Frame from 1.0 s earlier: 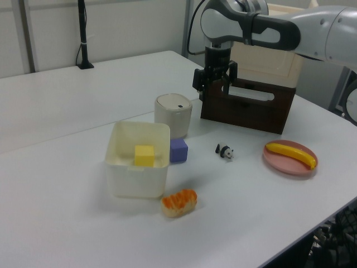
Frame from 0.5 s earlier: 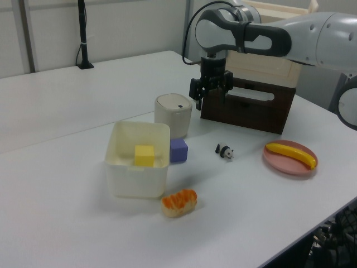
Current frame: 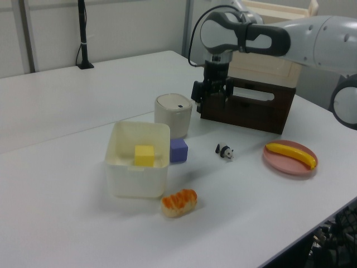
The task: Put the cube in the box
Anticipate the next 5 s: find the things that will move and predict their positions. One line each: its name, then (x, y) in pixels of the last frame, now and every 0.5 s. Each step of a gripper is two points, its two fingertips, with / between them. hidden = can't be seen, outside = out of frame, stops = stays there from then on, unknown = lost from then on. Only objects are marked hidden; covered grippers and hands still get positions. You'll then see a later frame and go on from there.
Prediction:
purple cube: (177, 151) (177, 151) (177, 151) (178, 151) (181, 149) (188, 136) (181, 122) (157, 119) (145, 161) (139, 175) (139, 175)
gripper: (220, 109)/(200, 113) (205, 130)/(185, 133) (196, 138)/(177, 139) (190, 144)/(171, 145) (186, 151)/(171, 152) (194, 140)/(182, 140) (187, 116)/(175, 114) (157, 116)/(143, 113) (155, 119)/(132, 116) (169, 108)/(146, 109) (208, 94)/(185, 100)

